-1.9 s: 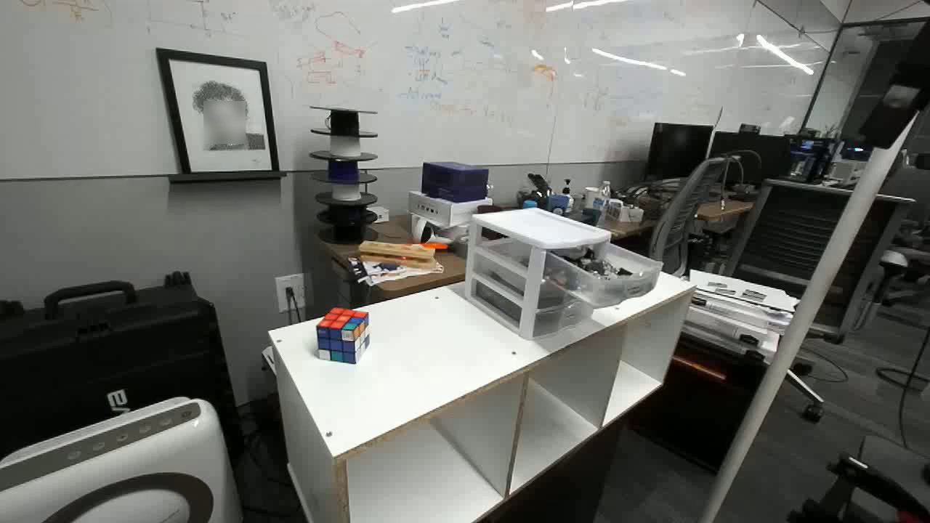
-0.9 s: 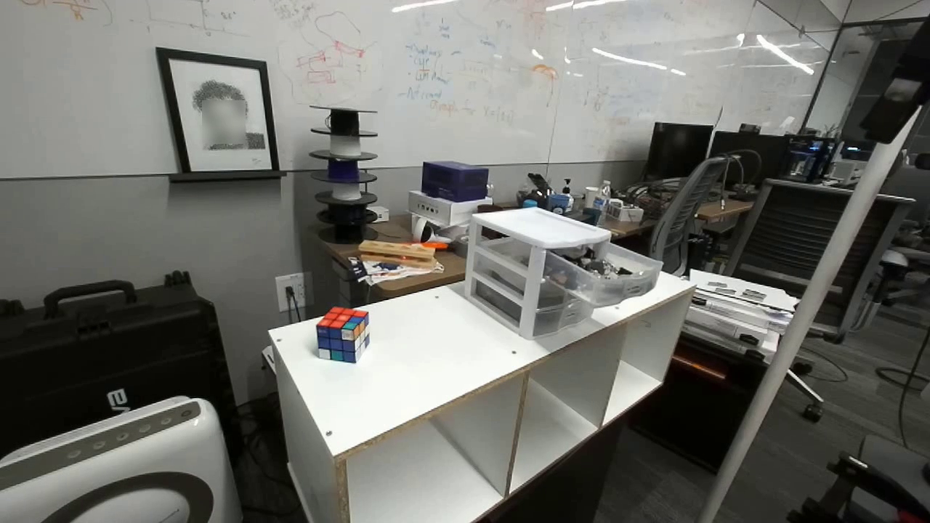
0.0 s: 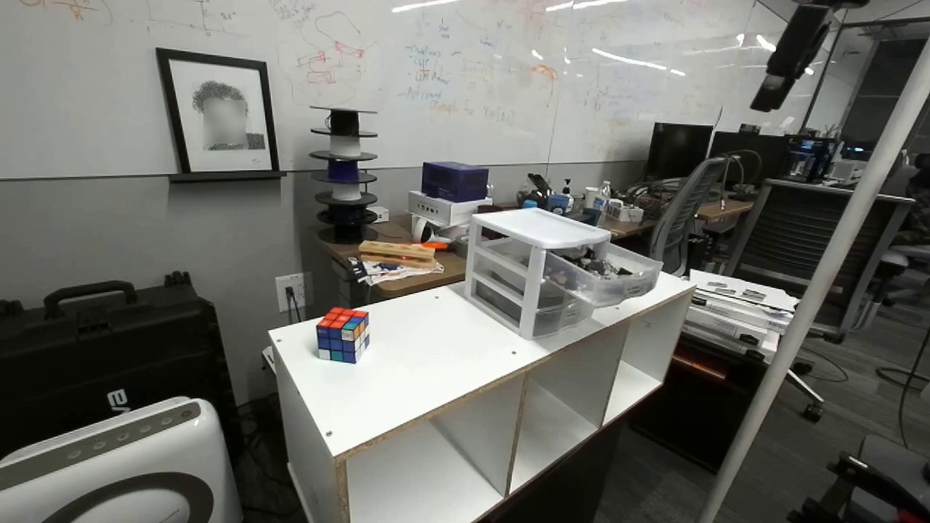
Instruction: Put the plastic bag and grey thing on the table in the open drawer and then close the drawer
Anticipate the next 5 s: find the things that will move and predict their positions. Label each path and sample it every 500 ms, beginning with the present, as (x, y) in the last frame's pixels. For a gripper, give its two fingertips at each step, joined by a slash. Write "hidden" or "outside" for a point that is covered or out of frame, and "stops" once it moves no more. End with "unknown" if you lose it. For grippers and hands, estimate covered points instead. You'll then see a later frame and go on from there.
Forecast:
gripper: (768, 106)/(759, 110) (712, 134)/(701, 141) (693, 149)/(691, 153) (696, 130)/(695, 132) (687, 150)/(686, 154) (665, 182)/(670, 193) (617, 219)/(634, 231) (605, 233)/(633, 243) (597, 239)/(626, 251) (596, 262)/(623, 278) (594, 251)/(620, 272)

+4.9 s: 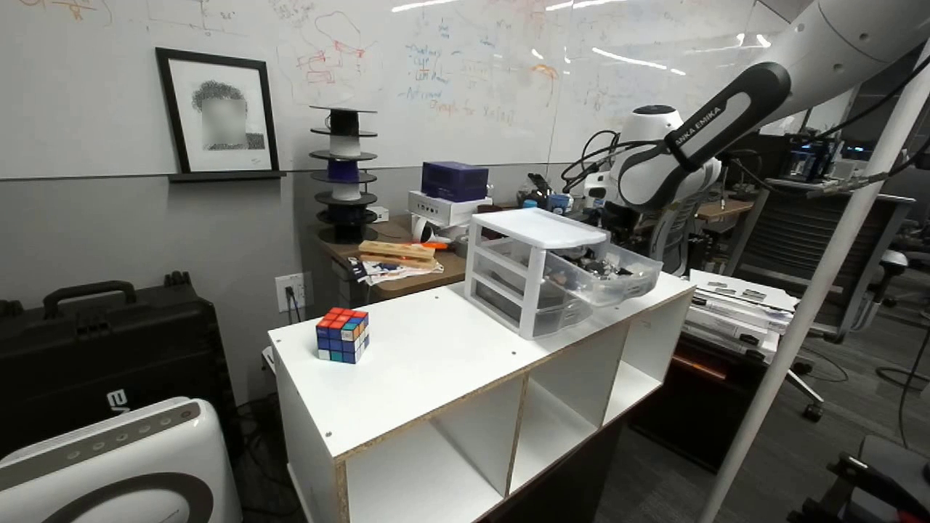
gripper: (594, 250)/(619, 271) (598, 258)/(625, 280) (601, 252)/(627, 275) (589, 259)/(614, 282) (584, 258)/(607, 281) (579, 257)/(601, 280) (574, 256)/(597, 278) (575, 257)/(599, 278) (572, 259)/(591, 275) (571, 261)/(576, 265) (577, 244)/(578, 245)

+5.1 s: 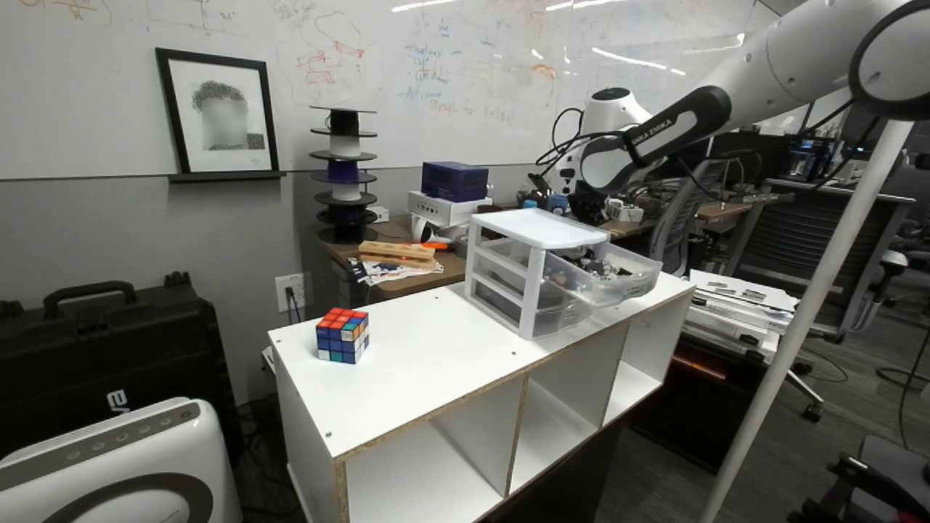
clear plastic bag: hidden (609, 191) (619, 154) (627, 208) (625, 245) (622, 257) stops
gripper: (582, 234)/(584, 235) (621, 188)/(623, 189) (631, 164)/(634, 165) (648, 213)/(651, 214) (639, 250)/(643, 251) (616, 247)/(638, 253) (598, 187)/(631, 205) (646, 166)/(663, 182) (656, 210)/(656, 223) (657, 220)/(650, 230) (653, 229)/(637, 238)

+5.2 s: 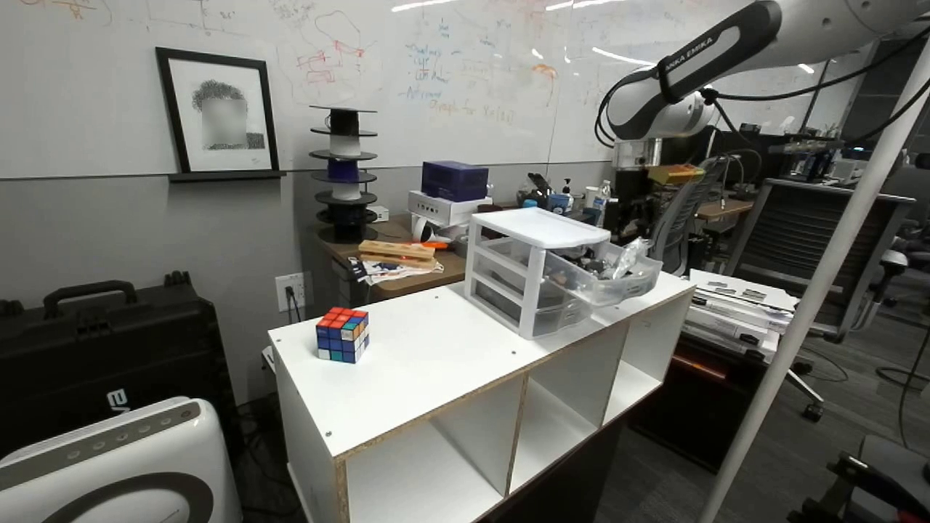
small grey object: hidden hidden hidden hidden hidden hidden hidden (579, 218) (606, 200) (622, 211) (631, 238)
gripper: (641, 245)/(618, 252) (614, 278)/(582, 278) (601, 268)/(566, 262) (604, 282)/(568, 276) (595, 281)/(575, 277) (591, 281)/(583, 279) (587, 265)/(579, 264) (580, 227)/(572, 227) (607, 196)/(599, 197) (633, 208)/(625, 209) (638, 242)/(632, 244)

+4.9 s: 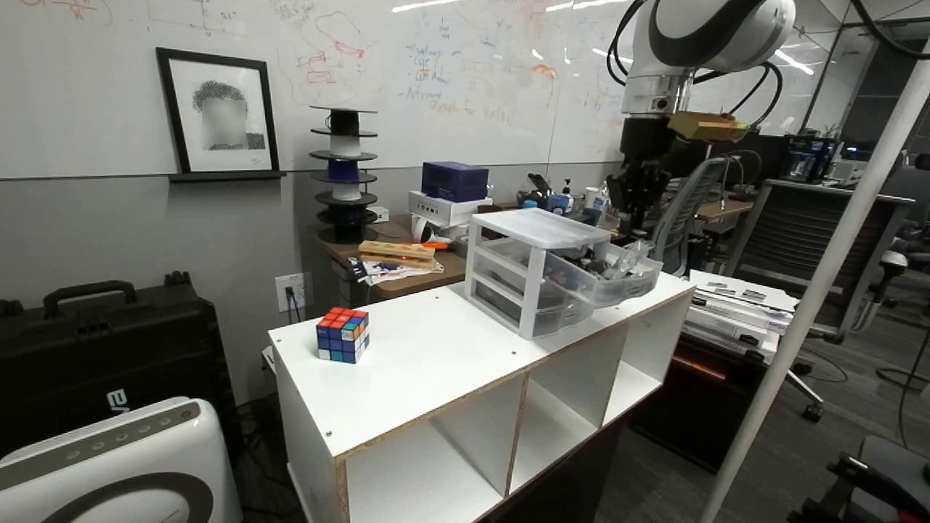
clear plastic bag: (626, 259) (627, 267) (619, 267) (614, 267) (613, 267) (613, 267) (613, 267) (613, 267) (613, 267) (613, 267) (601, 263)
small grey object: (628, 232) (636, 252) (609, 256) (592, 261) stops
gripper: (634, 233)/(627, 235) (644, 253)/(639, 255) (614, 260)/(609, 262) (595, 267)/(589, 269) (599, 261)/(582, 268) (608, 230)/(589, 240) (631, 244)/(611, 255) (660, 273)/(638, 296) (680, 279)/(659, 306) (666, 286)/(650, 301) (645, 296)/(643, 297)

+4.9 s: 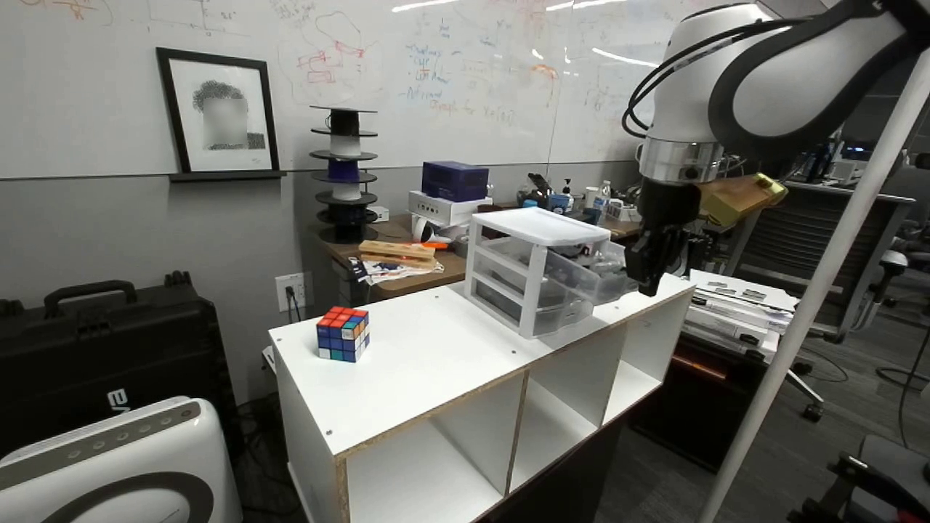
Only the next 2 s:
clear plastic bag: (606, 264) (571, 255) (557, 251) stops
translucent plastic drawer: (591, 269) (556, 252) (544, 247) stops
gripper: (648, 294)/(644, 296) (612, 285)/(610, 286) (586, 272)/(584, 272) (594, 272)/(592, 272) (639, 216)/(636, 216)

